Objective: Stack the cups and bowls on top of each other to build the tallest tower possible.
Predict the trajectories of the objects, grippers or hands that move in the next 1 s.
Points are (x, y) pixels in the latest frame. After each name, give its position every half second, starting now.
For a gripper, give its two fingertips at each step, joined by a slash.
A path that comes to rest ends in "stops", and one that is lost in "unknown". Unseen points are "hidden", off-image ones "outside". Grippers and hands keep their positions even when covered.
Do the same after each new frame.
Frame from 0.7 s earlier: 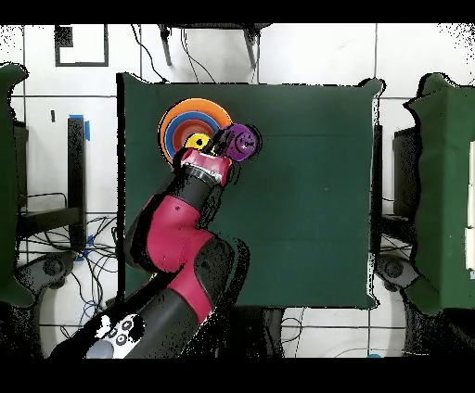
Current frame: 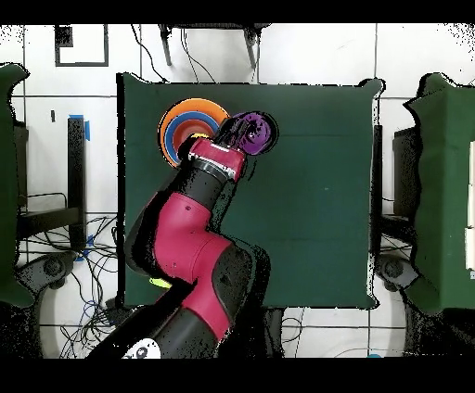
purple cup: (255, 133) (249, 133) (245, 132)
gripper: (240, 119)/(240, 119) (234, 118)/(234, 118) (229, 118)/(229, 118)

